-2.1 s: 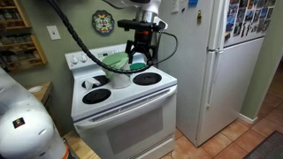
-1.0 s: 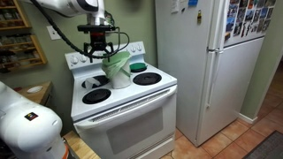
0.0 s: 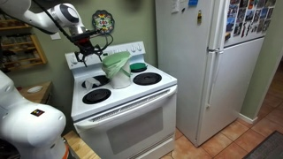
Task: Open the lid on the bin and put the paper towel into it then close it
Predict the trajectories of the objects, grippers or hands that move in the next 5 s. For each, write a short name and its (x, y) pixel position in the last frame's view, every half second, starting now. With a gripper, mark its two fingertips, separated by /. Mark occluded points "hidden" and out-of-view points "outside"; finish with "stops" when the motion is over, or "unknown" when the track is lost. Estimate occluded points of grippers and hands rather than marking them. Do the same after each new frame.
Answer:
green bin lid: (116, 58) (116, 58) (116, 58) (116, 58) (116, 58) (116, 58) (116, 58) (116, 58) (117, 58) (117, 55) (118, 50)
gripper: (102, 62)/(88, 67) (105, 56)/(97, 65) (105, 56)/(97, 65) (105, 54)/(99, 64) (106, 55)/(101, 66) (107, 53)/(102, 64) (106, 54)/(102, 64) (106, 54)/(102, 65) (107, 54)/(103, 65) (107, 48)/(103, 59) (109, 38)/(107, 50)

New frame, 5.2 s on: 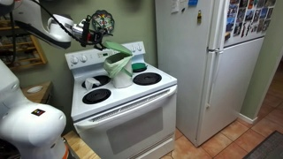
green bin lid: (118, 48) (120, 45) (123, 42) (125, 41) (126, 41) stops
gripper: (113, 35)/(110, 47) (119, 28)/(116, 41) (122, 22)/(119, 35) (125, 20)/(123, 34) (126, 19)/(124, 33) (127, 17)/(125, 31) (127, 18)/(125, 31) (126, 15)/(124, 29) (122, 20)/(119, 32) (108, 28)/(101, 38) (97, 47)/(88, 52)

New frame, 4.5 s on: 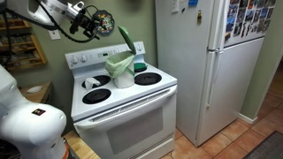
gripper: (106, 29)/(100, 38) (97, 48)/(88, 53) (98, 50)/(88, 55) (98, 56)/(88, 60) (97, 65)/(88, 68) (97, 73)/(87, 76) (98, 76)/(89, 79) (96, 81)/(93, 82) (95, 81)/(92, 82) (96, 80)/(87, 82) (94, 82)/(87, 84)

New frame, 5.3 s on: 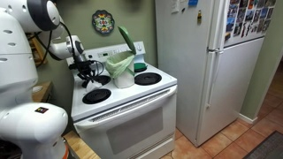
white paper towel: (93, 85) (93, 79) (98, 58) (111, 58) (121, 58) (121, 62) hidden hidden hidden hidden hidden
gripper: (93, 82)/(89, 83) (94, 74)/(94, 74) (97, 52)/(97, 52) (113, 45)/(113, 45) (122, 54)/(122, 54) (119, 58)/(118, 59) (115, 50)/(111, 53) (106, 49)/(103, 51) (103, 45)/(101, 46) (106, 38)/(103, 40) (113, 26)/(107, 30)

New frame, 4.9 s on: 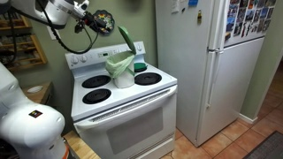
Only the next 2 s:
green bin lid: (127, 39) (127, 39) (127, 39) (121, 48) (120, 58)
gripper: (110, 30)/(105, 34) (120, 19)/(112, 24) (123, 25)/(114, 29) (118, 28)/(107, 31) (111, 34)/(100, 36)

